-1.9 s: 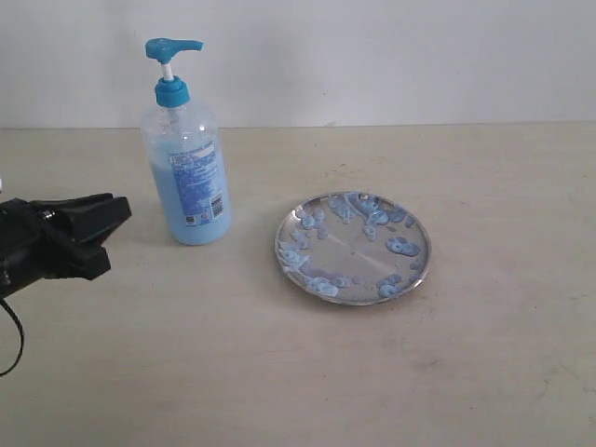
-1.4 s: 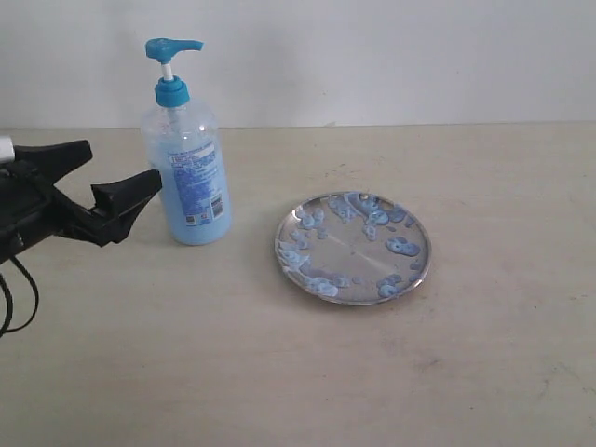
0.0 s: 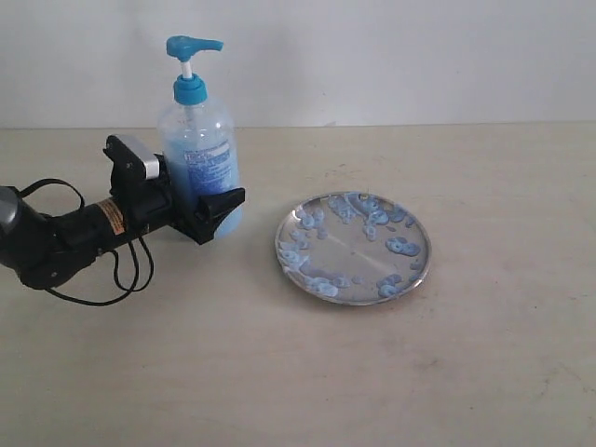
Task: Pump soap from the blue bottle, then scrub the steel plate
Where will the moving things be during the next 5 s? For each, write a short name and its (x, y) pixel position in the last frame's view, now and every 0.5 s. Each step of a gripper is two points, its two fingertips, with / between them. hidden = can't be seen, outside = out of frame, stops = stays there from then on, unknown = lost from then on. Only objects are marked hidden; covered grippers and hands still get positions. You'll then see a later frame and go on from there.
blue soap pump bottle: (199, 153) (214, 157) (229, 162) (235, 164) (235, 164) (234, 164) (233, 164) (234, 164) (235, 164) (233, 163) (223, 160)
robot's left gripper: (209, 161)/(244, 192) (231, 166)/(263, 203) (240, 169)/(268, 212) (240, 170)/(267, 212) (239, 169)/(266, 212) (239, 169)/(266, 212) (238, 170)/(266, 212) (239, 170)/(267, 212) (239, 169)/(267, 211) (239, 169)/(267, 211) (233, 165)/(264, 200)
robot's right gripper: outside outside outside outside outside (223, 19)/(224, 18) (231, 49)/(232, 48) (246, 68)/(246, 68) (247, 70)/(247, 70) (244, 80)/(244, 80) outside

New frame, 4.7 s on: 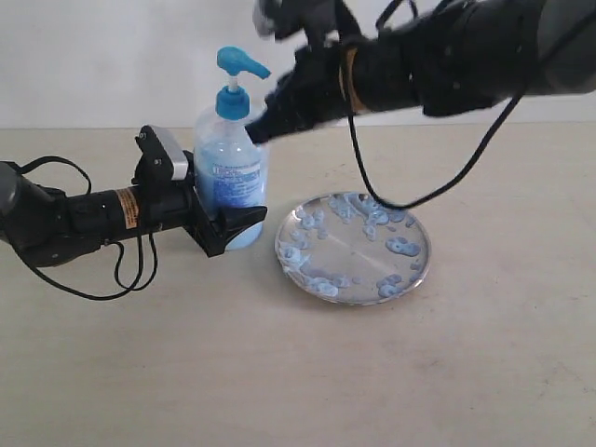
blue soap pump bottle: (232, 163) (219, 159) (218, 158) (215, 158) (205, 154) (195, 150) stops
robot's left gripper: (238, 169)/(266, 210) (229, 163)/(263, 191) (222, 162)/(263, 189) (200, 143)/(244, 169) (125, 57)/(173, 84) outside outside outside outside stops
robot's right gripper: (268, 97)/(268, 97) outside outside outside outside (581, 292)/(581, 292) (552, 302)/(552, 302) outside (375, 163)/(375, 163) (407, 248)/(407, 248) (386, 280)/(386, 280)

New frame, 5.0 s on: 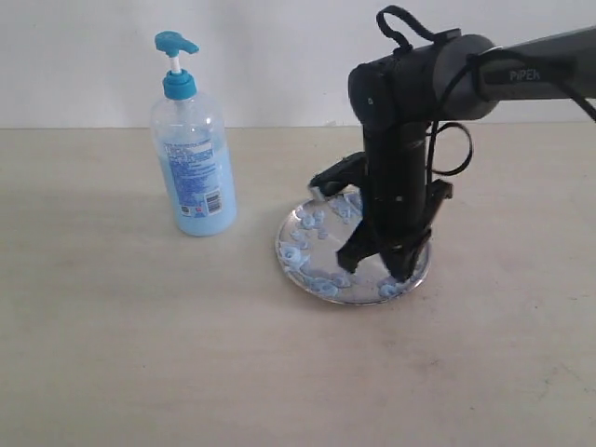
robot's right gripper: (386, 280)/(386, 280) (364, 221)/(364, 221) (350, 241)/(350, 241) (344, 182)/(344, 182) outside outside outside outside outside stops

